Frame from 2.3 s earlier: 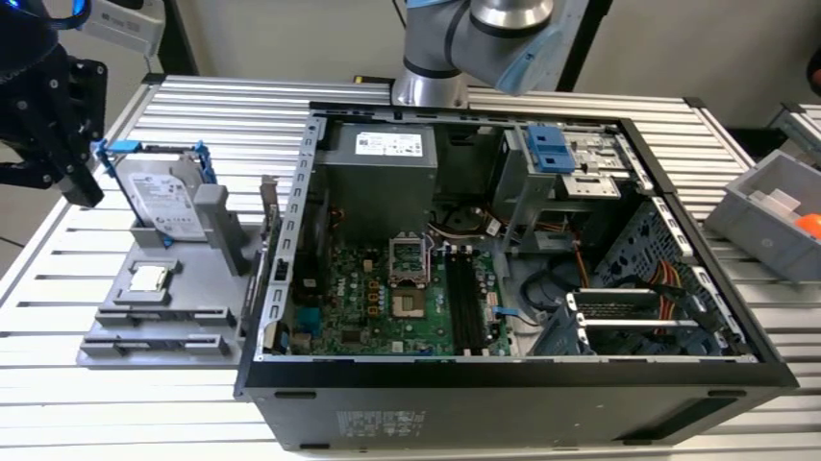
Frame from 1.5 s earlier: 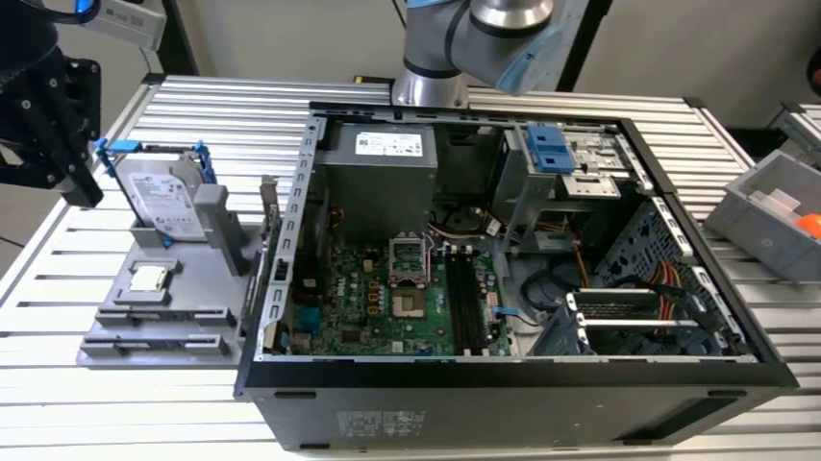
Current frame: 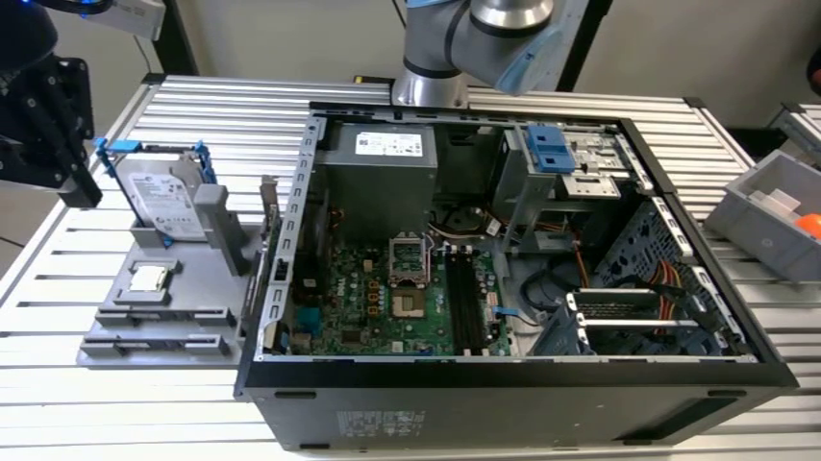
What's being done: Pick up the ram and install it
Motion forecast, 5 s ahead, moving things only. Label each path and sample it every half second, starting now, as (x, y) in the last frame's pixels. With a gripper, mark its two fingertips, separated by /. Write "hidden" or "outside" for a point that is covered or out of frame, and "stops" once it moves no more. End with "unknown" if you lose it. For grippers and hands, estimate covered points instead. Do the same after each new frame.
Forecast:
gripper: (87, 202)/(87, 202) (87, 202)/(87, 202) (89, 192)/(81, 208) (99, 154)/(56, 232) (99, 154)/(56, 232) (100, 156)/(57, 233) (106, 160)/(65, 237) (108, 163)/(67, 240) (109, 166)/(69, 243) (109, 169)/(69, 247) (111, 174)/(71, 252)

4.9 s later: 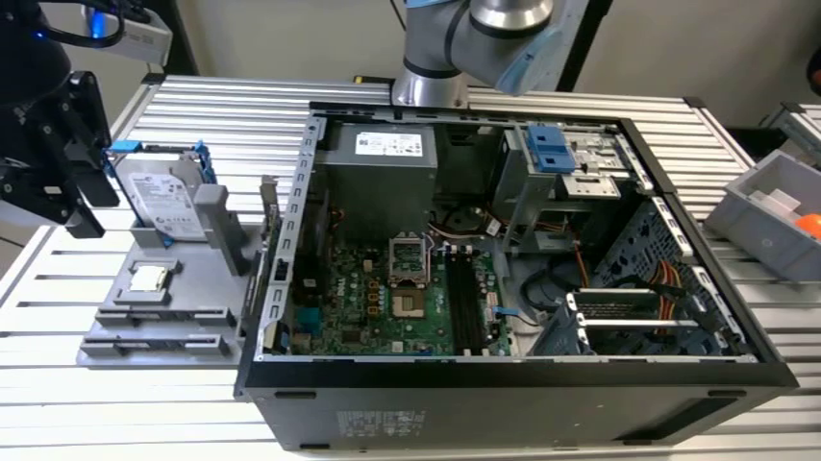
gripper: (110, 173)/(70, 251) (112, 176)/(72, 254) (112, 176)/(73, 254) (113, 178)/(74, 256) (114, 182)/(76, 260) (116, 185)/(78, 263) (117, 187)/(79, 265) stops

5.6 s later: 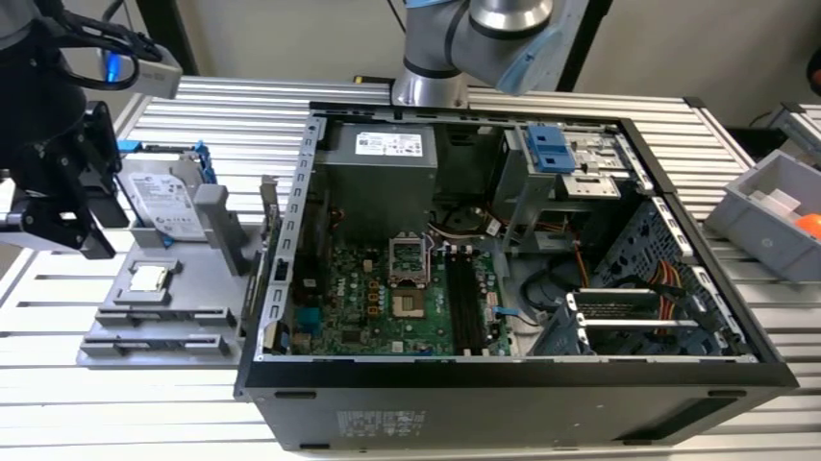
gripper: (120, 195)/(84, 273) (122, 199)/(86, 277) (124, 203)/(90, 281) (126, 207)/(91, 285) (126, 211)/(92, 289) (127, 216)/(91, 295) (127, 220)/(91, 300) (129, 223)/(93, 302) (131, 227)/(97, 307) stops

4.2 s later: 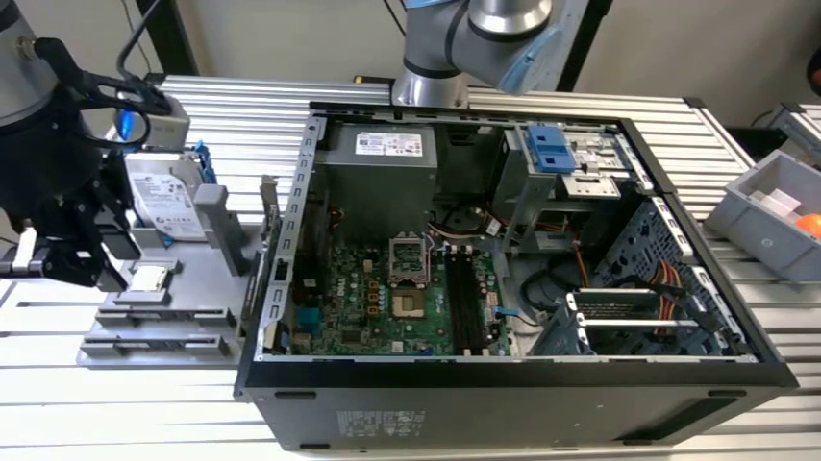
gripper: (132, 228)/(97, 307) (133, 231)/(99, 309) (135, 233)/(101, 311) (136, 235)/(103, 313) (138, 238)/(105, 316) (140, 241)/(108, 318) (141, 243)/(110, 320) (142, 246)/(112, 323) (144, 248)/(115, 325) (146, 251)/(117, 328) (148, 255)/(120, 331)

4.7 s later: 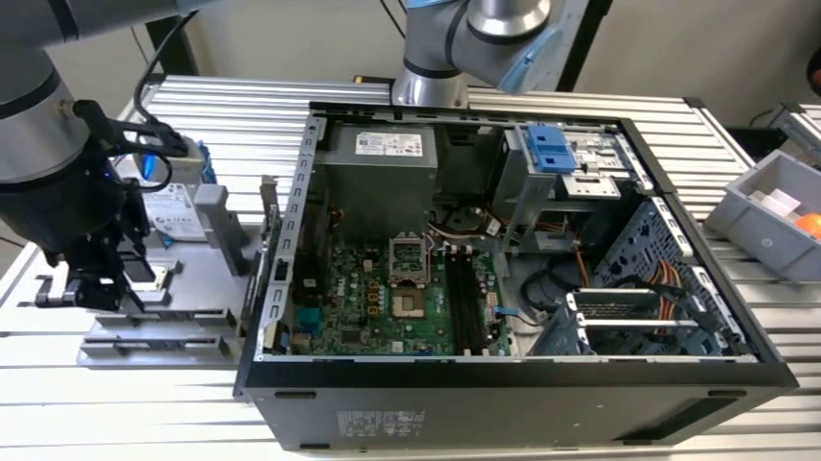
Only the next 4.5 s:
gripper: (147, 253)/(118, 329) (149, 256)/(120, 332) (150, 260)/(123, 336) (151, 265)/(123, 342) (152, 271)/(124, 348) (153, 275)/(126, 352) (154, 278)/(129, 355) (156, 282)/(131, 358) (156, 286)/(132, 362) (156, 290)/(132, 365)

